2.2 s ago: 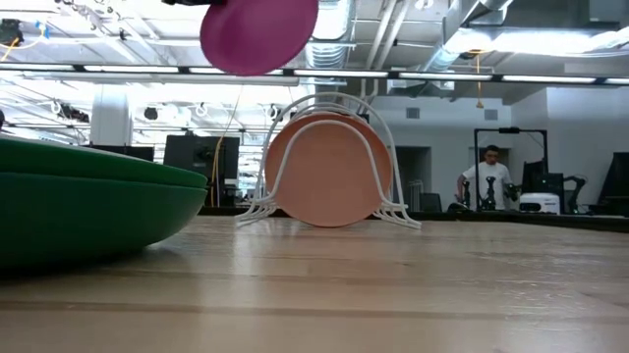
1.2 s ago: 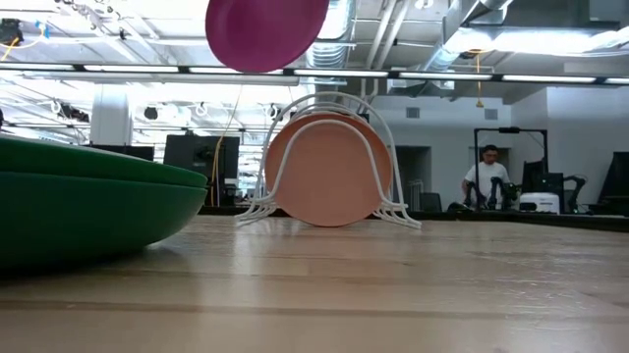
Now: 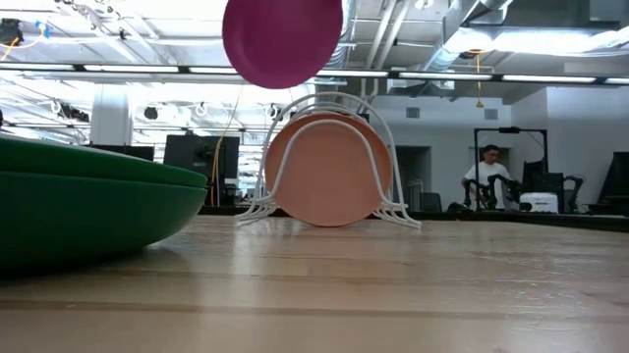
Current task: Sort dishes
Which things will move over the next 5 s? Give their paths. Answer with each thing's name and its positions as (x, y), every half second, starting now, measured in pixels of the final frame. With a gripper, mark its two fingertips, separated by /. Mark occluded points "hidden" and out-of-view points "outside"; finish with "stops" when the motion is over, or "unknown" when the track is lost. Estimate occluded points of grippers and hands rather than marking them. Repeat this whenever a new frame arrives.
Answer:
magenta plate: (282, 30) (298, 14) (315, 0) (331, 0) hidden hidden hidden (361, 7) (342, 28) (338, 55) (335, 81)
robot's right gripper: outside outside outside outside outside outside outside outside outside (354, 19)/(355, 19) (344, 44)/(345, 43)

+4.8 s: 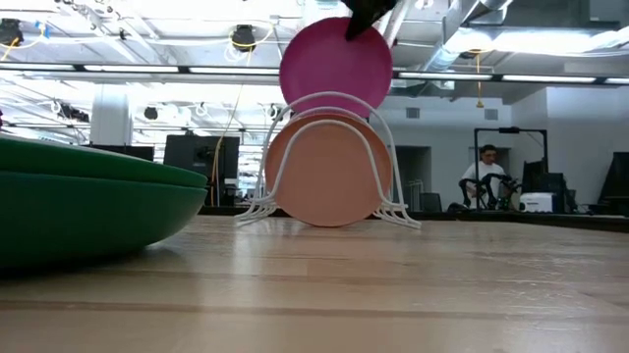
magenta plate: (336, 71) (332, 96) (328, 122) (328, 144) (329, 157) (333, 166) (334, 169) (334, 169) (324, 169) hidden hidden
white wire dish rack: (328, 162) (328, 162) (327, 162) (327, 162) (323, 162) (323, 162) (323, 162) (323, 162) (308, 162) (302, 162) (300, 162)
robot's left gripper: outside outside outside outside outside outside outside outside outside outside (211, 4)/(214, 3)
robot's right gripper: (348, 33)/(349, 33) (340, 63)/(341, 62) (338, 84)/(338, 84) (339, 104)/(340, 103) (338, 115)/(340, 113) (338, 115)/(341, 113) (335, 100)/(338, 98) (380, 113)/(383, 111) (392, 166)/(393, 165) (379, 157)/(379, 157) (367, 135)/(367, 135)

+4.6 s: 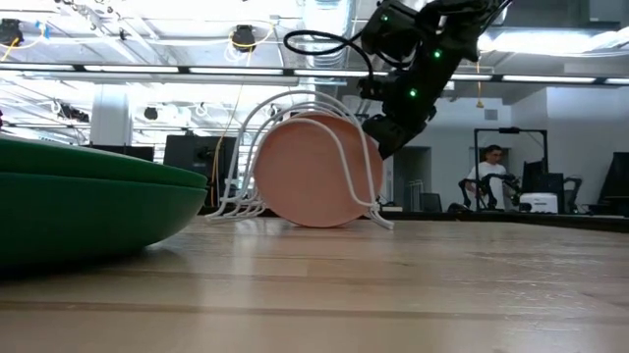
robot's left gripper: outside (210, 32)/(213, 32) (226, 111)/(226, 110) (217, 152)/(216, 151) (223, 144)/(221, 143) (228, 148)/(228, 148) (243, 160)/(243, 160) (237, 165)/(237, 165) (218, 155)/(217, 154) (212, 117)/(211, 116) (207, 116)/(206, 115)
robot's right gripper: (377, 155)/(377, 155) (370, 126)/(370, 125) (383, 40)/(384, 40) (393, 104)/(393, 104) (393, 99)/(393, 99) (394, 98)/(394, 98) (395, 98)/(395, 98) (393, 105)/(393, 105) (395, 150)/(396, 150) (373, 144)/(373, 144) (375, 141)/(375, 141)

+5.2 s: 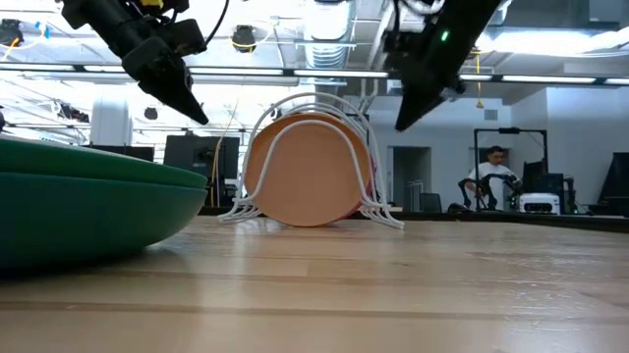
robot's left gripper: (207, 116)/(206, 115) (162, 119)/(158, 115) (140, 107)/(134, 102) (126, 104)/(119, 98) (106, 109)/(98, 104) (97, 151)/(78, 144) (98, 164)/(74, 156) (78, 204)/(56, 201) (101, 193)/(84, 191) (103, 197)/(86, 196) (113, 195)/(98, 195)
robot's right gripper: (397, 125)/(397, 125) (400, 40)/(400, 40) (403, 37)/(403, 38) (403, 37)/(403, 38) (403, 37)/(403, 37) (403, 37)/(403, 38) (403, 37)/(403, 38) (403, 37)/(403, 38) (394, 32)/(394, 32) (272, 13)/(274, 20) (187, 75)/(192, 86)

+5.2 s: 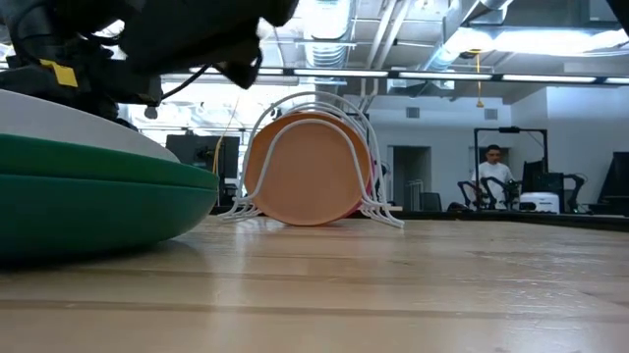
stack of green plates: (77, 199) (77, 199) (77, 199) (77, 199) (82, 199) (116, 199) stops
white plate: (47, 148) (47, 148) (47, 148) (47, 147) (41, 138) (118, 139) (207, 76) hidden hidden hidden hidden
robot's left gripper: (113, 195)/(98, 195) (113, 195)/(98, 195) (114, 194)/(99, 194) (114, 195)/(99, 194) (117, 192)/(103, 192) (148, 103)/(137, 98) (152, 3)/outside outside stops
robot's right gripper: (130, 61)/(135, 75) (72, 53)/(92, 82) (51, 93)/(71, 113) (65, 123)/(75, 131) (72, 125)/(72, 125) (145, 101)/(145, 101) (222, 47)/(222, 47) outside outside outside outside

